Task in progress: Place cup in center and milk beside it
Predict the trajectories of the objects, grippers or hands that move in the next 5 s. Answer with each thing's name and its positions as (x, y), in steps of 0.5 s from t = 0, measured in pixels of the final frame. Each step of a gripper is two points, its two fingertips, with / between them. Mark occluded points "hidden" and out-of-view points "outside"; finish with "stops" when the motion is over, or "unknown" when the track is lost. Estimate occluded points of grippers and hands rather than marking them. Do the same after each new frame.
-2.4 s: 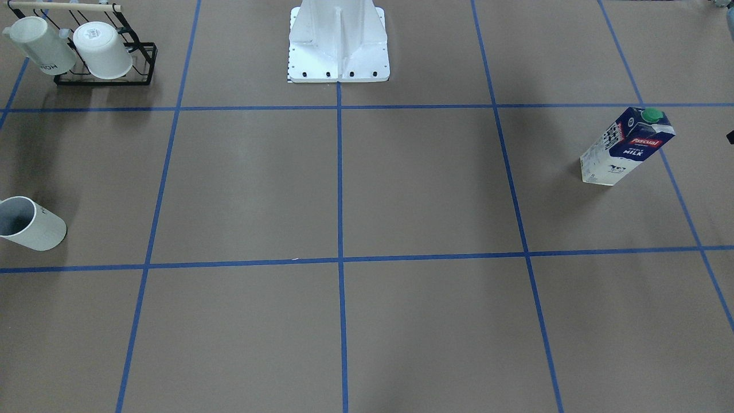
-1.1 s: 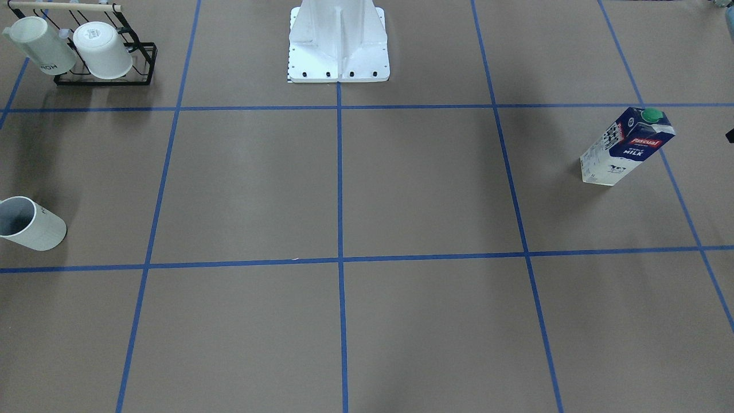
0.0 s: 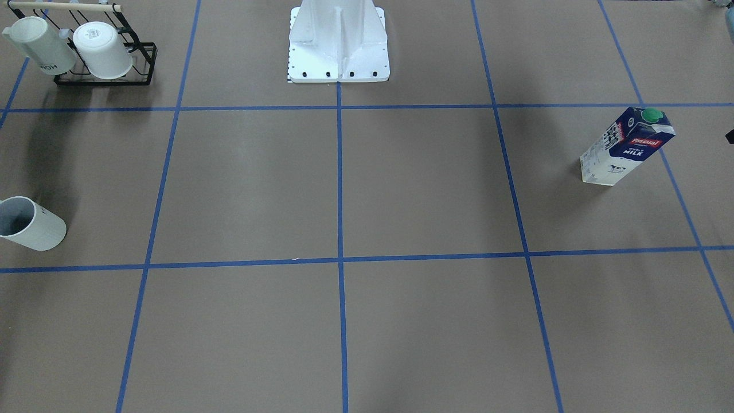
white mug: (31, 224) (34, 224) (36, 224) (39, 224) (117, 216) (206, 207) (295, 198) (326, 201) (337, 208) stops
robot's right gripper: outside (4, 217)/outside (11, 227)/outside (7, 227)/(5, 227) (64, 214)/(62, 215) (210, 204)/(208, 204) (287, 190)/(285, 190) (308, 192)/(307, 192) (321, 199)/(319, 199) stops

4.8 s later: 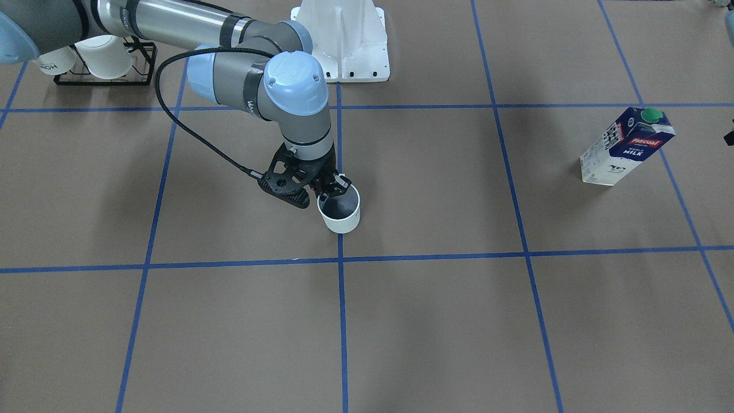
robot's left gripper: outside/(729, 142) outside/(729, 143) outside/(727, 148) (709, 140)/(680, 156) (683, 119)/(668, 146) (680, 100)/(667, 129) (673, 112)/(664, 142) (672, 112)/(665, 143) (669, 113)/(662, 144) stops
robot's right gripper: (323, 198)/(321, 197) (333, 200)/(314, 191) (334, 197)/(295, 181) (247, 190)/(206, 178) (208, 194)/(165, 184) (193, 196)/(149, 188) (189, 193)/(145, 184) stops

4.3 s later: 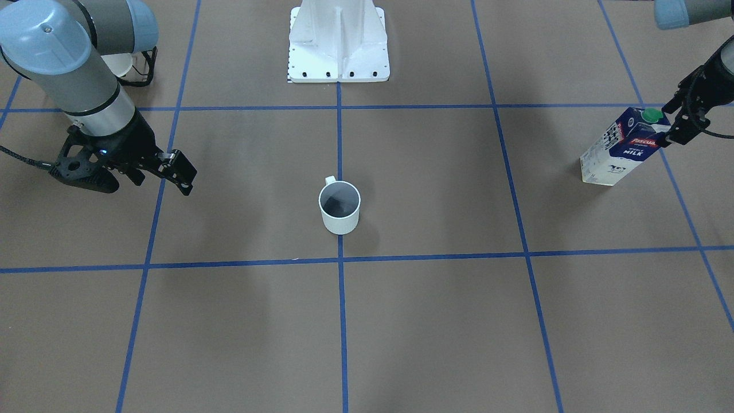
blue and white milk carton: (625, 146) (625, 146) (625, 146) (615, 151) (593, 163) (571, 175) (517, 198) (461, 218) (427, 225) (393, 232) (382, 236)
robot's left gripper: (668, 113)/(660, 143) (668, 110)/(660, 141) (661, 111)/(653, 142) (658, 114)/(651, 142) (650, 121)/(644, 144) (620, 139)/(615, 164) (542, 165)/(536, 197) (469, 191)/(461, 226) (415, 206)/(406, 241) (403, 205)/(393, 237) (401, 205)/(391, 237)
robot's right gripper: (188, 192)/(144, 183) (188, 192)/(144, 183) (188, 192)/(143, 183) (188, 192)/(143, 183) (177, 191)/(132, 181) (109, 186)/(62, 178) (8, 177)/outside outside outside stops

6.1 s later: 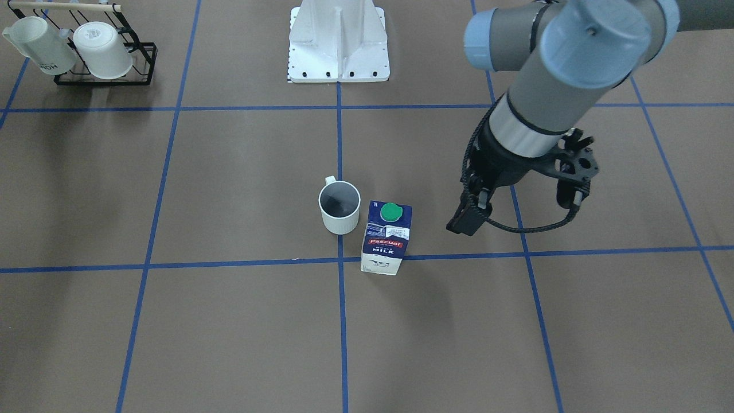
robot's left gripper: (464, 183)/(449, 225) (569, 196)/(535, 221) (687, 196)/(636, 198) outside/(703, 153) outside/(705, 129) outside/(708, 123) outside/(718, 124) outside/(728, 129) outside/(726, 129) outside/(716, 127) outside/(714, 124)

